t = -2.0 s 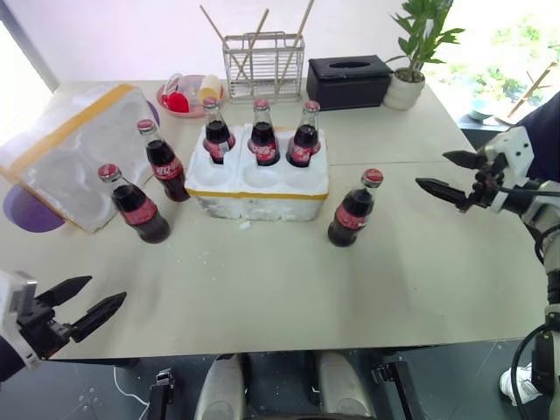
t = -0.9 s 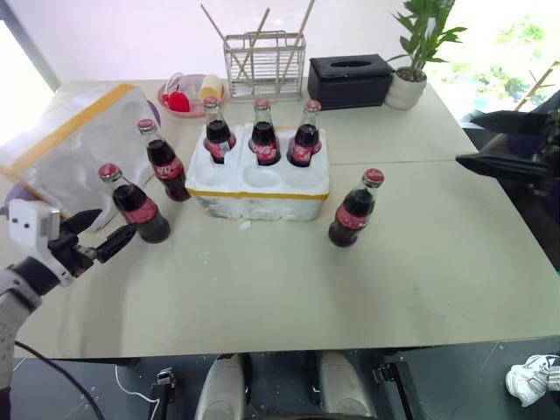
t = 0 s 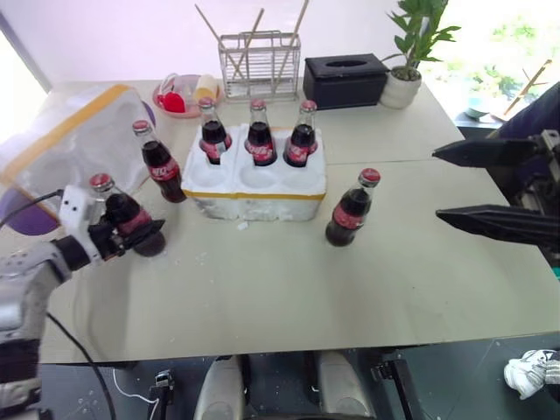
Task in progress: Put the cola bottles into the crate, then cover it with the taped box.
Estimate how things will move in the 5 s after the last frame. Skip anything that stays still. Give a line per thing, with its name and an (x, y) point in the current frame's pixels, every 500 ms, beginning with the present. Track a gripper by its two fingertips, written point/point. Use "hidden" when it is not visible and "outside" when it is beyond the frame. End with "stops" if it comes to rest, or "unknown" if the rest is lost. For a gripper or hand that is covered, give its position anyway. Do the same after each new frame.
glass cola bottle: (129, 219) (168, 135) (255, 142) (276, 165) stops
glass cola bottle: (161, 165) (178, 159) (173, 160) (173, 160) (176, 159) (175, 159) (176, 159) (158, 159) (213, 143) (219, 150) (221, 158)
glass cola bottle: (351, 210) (367, 213) stops
white foam box with yellow tape: (75, 157) (98, 150) (89, 150) (91, 150) (94, 150) (93, 150) (93, 150) (94, 150) (87, 147) (92, 146) (95, 147)
left gripper: (131, 208)/(165, 221) (182, 131)/(215, 148) (265, 142)/(288, 156) (272, 144)/(295, 168) (179, 145)/(207, 163) (161, 156)/(193, 169) (172, 157)/(199, 167) (168, 163)/(188, 177) (215, 150)/(235, 164) (228, 167)/(245, 188) (240, 188)/(252, 219)
right gripper: (431, 154)/(435, 213) (417, 157)/(411, 209) (423, 158)/(407, 206) (413, 160)/(395, 205) (402, 156)/(385, 199) (397, 153)/(380, 193) (401, 156)/(382, 196) (405, 164)/(388, 204) (410, 158)/(388, 197) (406, 178)/(382, 209) (400, 203)/(374, 225)

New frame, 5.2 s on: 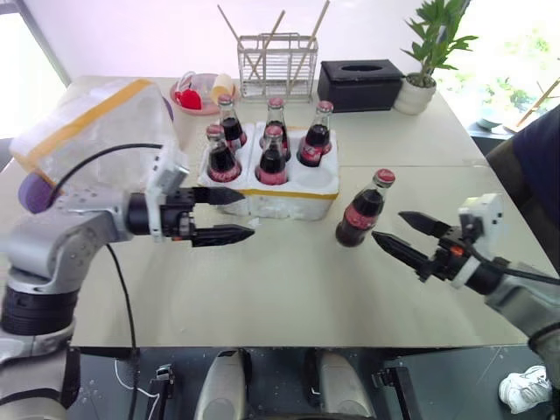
glass cola bottle: (272, 165) (270, 165) (267, 165) (264, 164) (263, 163) (260, 163) (262, 162) (264, 162) (268, 162) stops
glass cola bottle: (222, 162) (219, 159) (217, 160) (215, 160) (212, 159) (209, 160) (210, 159) (213, 158) (217, 157) stops
glass cola bottle: (363, 211) (351, 185) (336, 152) (320, 136) (306, 166) (306, 165) (307, 163) (308, 163) (312, 163) stops
white foam box with yellow tape: (96, 148) (92, 150) (88, 151) (84, 151) (82, 150) (79, 151) (80, 149) (85, 147) (93, 112) (157, 52) (252, 62)
left gripper: (245, 197)/(255, 232) (250, 194)/(263, 230) (250, 189)/(265, 224) (248, 184)/(264, 218) (170, 184)/(190, 220) (64, 187)/(90, 225) outside (17, 184)/(48, 215) (48, 157)/(64, 180) (99, 102)/(108, 119) (157, 72)/(162, 88)
right gripper: (398, 213)/(371, 232) (369, 185)/(345, 202) (342, 150)/(322, 165) (318, 128)/(299, 144) (346, 145)/(327, 175) (390, 146)/(380, 185) (381, 157)/(369, 194) (384, 156)/(368, 192) (386, 165)/(367, 200) (390, 174)/(369, 208) (390, 173)/(369, 206)

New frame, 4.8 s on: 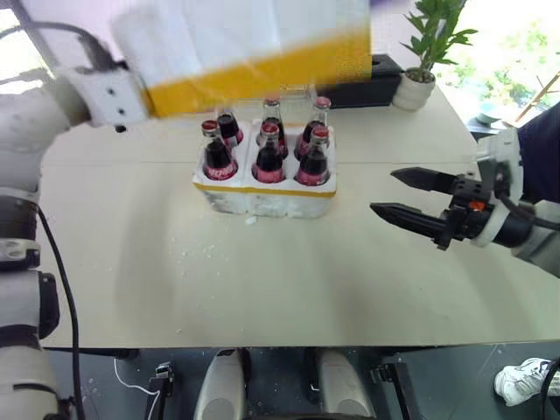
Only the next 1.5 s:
white foam box with yellow tape: (247, 35) (260, 103) (264, 133) (264, 134)
left gripper: (149, 66)/(155, 83) (169, 81)/(173, 94) (182, 117)/(187, 134) (148, 142)/(160, 162)

